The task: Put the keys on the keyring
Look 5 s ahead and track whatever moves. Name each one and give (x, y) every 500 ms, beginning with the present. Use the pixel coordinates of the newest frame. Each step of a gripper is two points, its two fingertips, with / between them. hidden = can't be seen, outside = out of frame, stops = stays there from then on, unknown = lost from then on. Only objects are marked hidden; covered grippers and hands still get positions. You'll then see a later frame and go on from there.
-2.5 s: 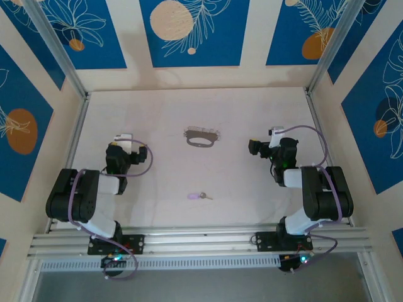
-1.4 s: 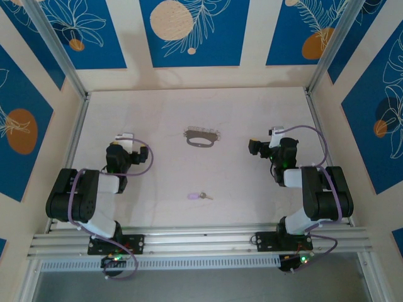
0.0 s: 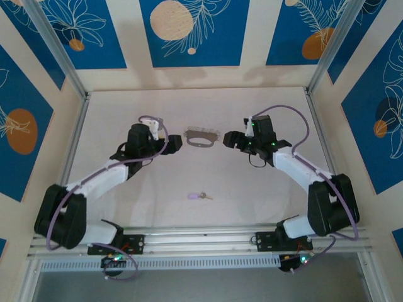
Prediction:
robot's left gripper: (163, 138)/(180, 138) (166, 139)/(183, 135) (168, 136)/(187, 135) (169, 137)/(187, 136) (170, 135)/(187, 135) (171, 136)/(189, 135) (174, 134)/(191, 133) stops
robot's right gripper: (226, 139)/(239, 143) (220, 139)/(230, 141) (219, 132)/(228, 135) (213, 132)/(221, 135) (205, 141)/(213, 143) (214, 137)/(220, 138) (213, 140)/(218, 140) (214, 138)/(218, 137) stops

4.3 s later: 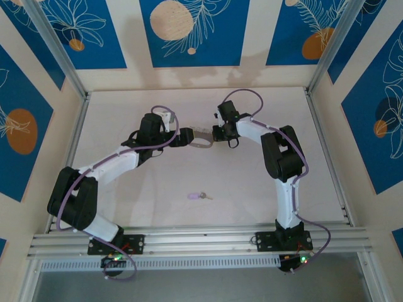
metal key holder with rings: (201, 137) (201, 137) (201, 138) (201, 137) (200, 136) (200, 139) (201, 143) (199, 147) (194, 148) stops
robot's left gripper: (175, 135)/(192, 134) (175, 135)/(192, 134) (175, 135)/(192, 134) (175, 135)/(192, 134) (172, 136)/(190, 135) (169, 129)/(186, 131) (181, 126)/(192, 130) (192, 129)/(197, 131) (195, 129)/(198, 130) (197, 129)/(200, 131) (199, 129)/(200, 129)
robot's right gripper: (216, 137)/(220, 136) (216, 138)/(220, 138) (217, 138)/(219, 138) (217, 137)/(217, 137) (216, 135)/(217, 135) (209, 122)/(210, 122) (211, 128)/(211, 127) (208, 130)/(208, 130) (202, 132)/(202, 131) stops

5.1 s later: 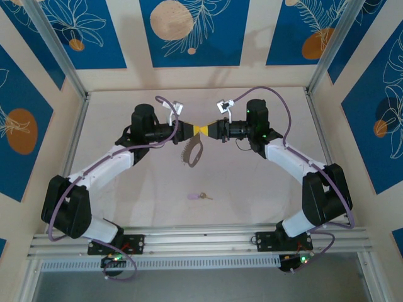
metal key holder with rings: (193, 150) (194, 149) (205, 148) (203, 147) (208, 145) (208, 145) (203, 143) (207, 135) (209, 133) (204, 134) (201, 134)
robot's left gripper: (200, 129)/(200, 129) (200, 129)/(200, 129) (202, 131)/(202, 131) (203, 131)/(204, 131) (204, 130)/(204, 130) (204, 130)/(204, 130) (204, 129)/(204, 129) (195, 118)/(199, 122) (197, 116)/(202, 120) (199, 114)/(202, 118) (201, 114)/(202, 116)
robot's right gripper: (200, 130)/(201, 130) (200, 129)/(200, 128) (213, 123)/(216, 122) (209, 128)/(210, 127) (207, 130)/(209, 128) (206, 129)/(206, 129) (206, 129)/(206, 129) (211, 118)/(211, 117) (210, 114)/(210, 113) (207, 115)/(207, 115) (206, 116)/(206, 115)

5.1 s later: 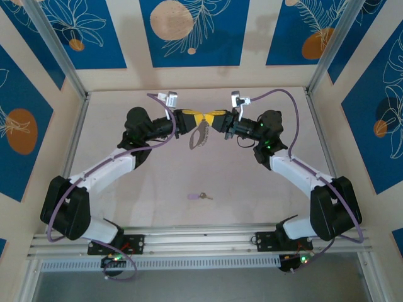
metal key holder with rings: (200, 133) (201, 136) (200, 139) (201, 141) (202, 142) (201, 142) (199, 143) (200, 139) (200, 137) (199, 136) (198, 134)
robot's left gripper: (201, 115)/(202, 116) (202, 118)/(202, 118) (199, 122)/(199, 122) (199, 124)/(199, 124) (199, 123)/(199, 123) (199, 123)/(199, 123) (199, 123)/(199, 123) (190, 113)/(195, 122) (180, 115)/(190, 121) (188, 115)/(192, 119) (191, 113)/(194, 116)
robot's right gripper: (205, 115)/(206, 115) (209, 113)/(211, 110) (218, 121)/(220, 116) (209, 125)/(210, 120) (204, 127)/(205, 124) (203, 127)/(203, 124) (201, 127)/(201, 127) (203, 124)/(203, 123) (206, 119)/(207, 119) (206, 115)/(206, 115) (201, 117)/(201, 117)

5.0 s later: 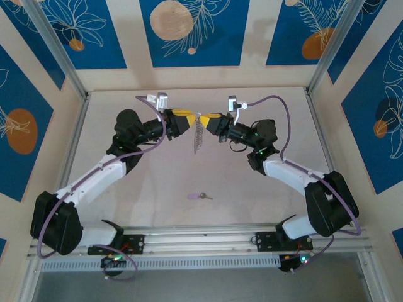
metal key holder with rings: (198, 134) (197, 133) (198, 132) (199, 131) (201, 132) (201, 132) (204, 133) (206, 133) (206, 131) (206, 129) (209, 126)
robot's left gripper: (191, 113)/(194, 116) (191, 113)/(194, 116) (193, 113)/(195, 115) (196, 115)/(197, 116) (199, 115)/(199, 115) (201, 114)/(201, 114) (203, 116)/(203, 116) (204, 115)/(204, 116) (205, 115)/(205, 115) (203, 110)/(204, 116) (195, 104)/(198, 111)
robot's right gripper: (201, 117)/(201, 117) (201, 117)/(201, 116) (201, 117)/(201, 116) (201, 117)/(201, 116) (213, 111)/(215, 108) (218, 118)/(219, 112) (212, 121)/(212, 115) (208, 119)/(208, 114) (208, 116)/(208, 115) (209, 113)/(209, 113) (212, 109)/(212, 109)

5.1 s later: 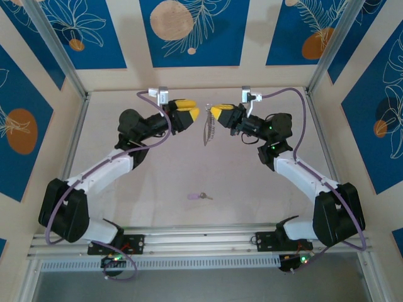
metal key holder with rings: (209, 126) (205, 127) (205, 127) (206, 127) (207, 127) (207, 126) (207, 126) (207, 126) (205, 135) (199, 142) (196, 146)
robot's left gripper: (196, 104)/(199, 110) (198, 104)/(200, 109) (203, 106)/(204, 110) (205, 107)/(206, 109) (206, 107)/(207, 111) (206, 107)/(207, 110) (206, 107)/(207, 109) (207, 108)/(207, 108) (204, 118)/(204, 118) (197, 128)/(197, 128) (194, 131)/(195, 131)
robot's right gripper: (212, 108)/(212, 108) (209, 110)/(209, 110) (208, 111)/(208, 111) (208, 111)/(208, 110) (209, 109)/(209, 109) (209, 109)/(209, 108) (209, 109)/(209, 109) (210, 109)/(210, 108) (227, 124)/(231, 123) (209, 177)/(217, 176) (196, 199)/(204, 193)

